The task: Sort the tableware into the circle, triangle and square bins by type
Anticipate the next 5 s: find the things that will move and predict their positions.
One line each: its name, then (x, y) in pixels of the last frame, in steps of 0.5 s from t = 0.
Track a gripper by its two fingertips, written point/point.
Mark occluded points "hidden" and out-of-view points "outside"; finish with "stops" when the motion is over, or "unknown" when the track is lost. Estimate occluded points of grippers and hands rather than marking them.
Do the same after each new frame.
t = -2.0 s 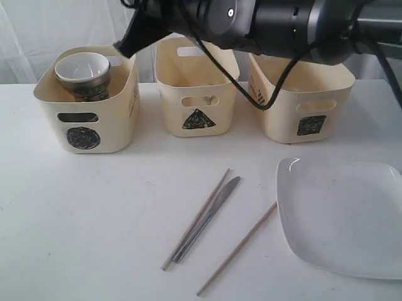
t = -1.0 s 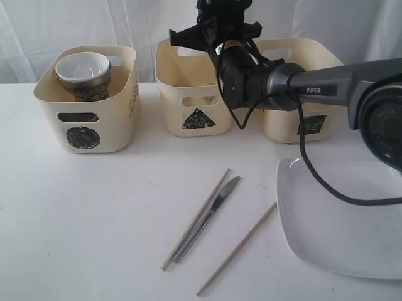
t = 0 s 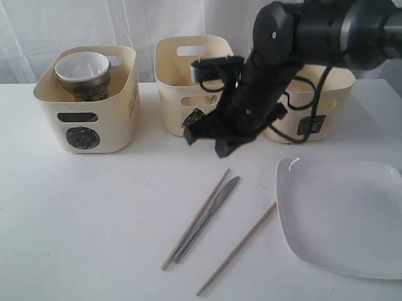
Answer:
wooden chopstick: (237, 248) (237, 248) (237, 248) (237, 248) (237, 248) (236, 247) (231, 243) (218, 195) (205, 108) (195, 50) (199, 100)
robot's right gripper: (220, 143)/(220, 143) (210, 264)/(225, 261) (211, 246)/(233, 248) (230, 240)/(265, 244) (220, 223)/(252, 233) (221, 234)/(249, 246) (232, 240)/(236, 242) (216, 187)/(220, 187) outside (193, 44)/(200, 46) (191, 64)/(210, 69)

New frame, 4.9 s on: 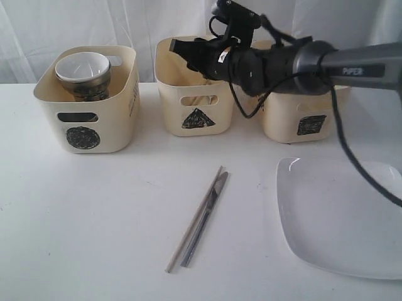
metal table knife: (205, 218) (205, 218) (205, 218) (205, 218) (205, 218) (205, 218) (205, 218) (206, 219) (208, 220) (210, 221) (213, 222)
robot's right gripper: (188, 55)/(206, 61) (228, 87)/(229, 87) (155, 213)/(155, 213) (267, 134)/(267, 134) (213, 146)/(216, 145) (171, 218)/(206, 212) (182, 223)/(214, 215) (207, 235)/(238, 223) (194, 228)/(227, 219) (168, 221)/(199, 220) (194, 221)/(200, 220)

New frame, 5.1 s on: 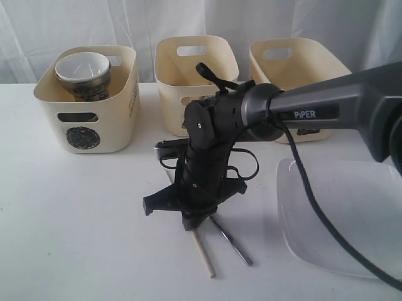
wooden chopstick: (188, 220) (157, 64) (192, 9) (200, 73) stops
robot's right gripper: (188, 226)/(192, 225) (152, 78)/(157, 79) (189, 4)/(193, 4) (192, 36)/(205, 35) (185, 1)/outside (179, 68)/(181, 68) (226, 231)/(226, 231) (183, 216)/(203, 203) (211, 230)/(231, 209) (220, 246)/(241, 227) (209, 233)/(225, 217)

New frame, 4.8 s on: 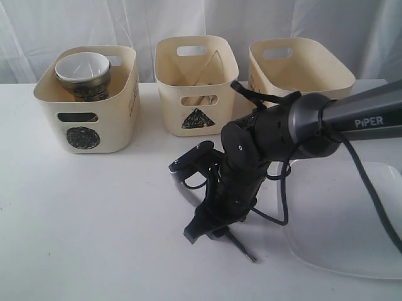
wooden chopstick: (202, 75) (202, 75) (202, 75) (202, 75) (202, 75) (202, 75) hidden (202, 75) (202, 75) (201, 94) (201, 99)
metal table knife: (215, 221) (215, 221) (214, 223) (210, 224) (204, 215) (193, 176) (194, 90) (229, 18) (214, 26) (206, 86) (205, 100)
robot's right gripper: (208, 235)/(228, 217) (213, 232)/(223, 220) (214, 246)/(226, 229) (215, 234)/(219, 228) (211, 229)/(215, 223) (208, 212)/(212, 207) (202, 97)/(208, 93) (223, 25)/(230, 23) (212, 32)/(217, 31) (203, 43)/(219, 39) (262, 44)/(262, 44)

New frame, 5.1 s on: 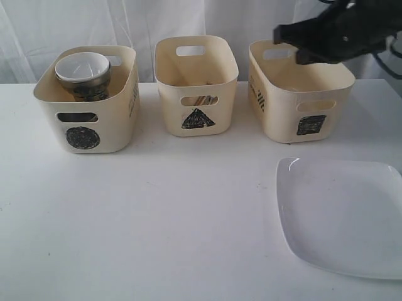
white square plate: (347, 217) (347, 217) (347, 217) (347, 217) (347, 217) (347, 217) (334, 209) (317, 200) (313, 198) (324, 195) (335, 188)
robot's right gripper: (296, 57)/(296, 57) outside outside outside (395, 200)/outside outside (392, 245)/outside (370, 248)/(375, 255) (371, 249)/(375, 254) (379, 240)/(383, 245) outside

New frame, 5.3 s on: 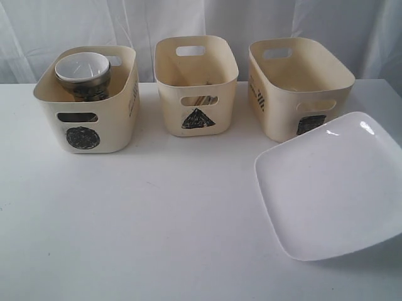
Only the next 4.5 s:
white square plate: (337, 186) (342, 71) (349, 1) (351, 11) (338, 37) (322, 58) (312, 70) stops
robot's right gripper: outside (396, 94)/(397, 96) outside outside (375, 43)/(377, 44) (354, 45)/(365, 48) outside outside outside outside

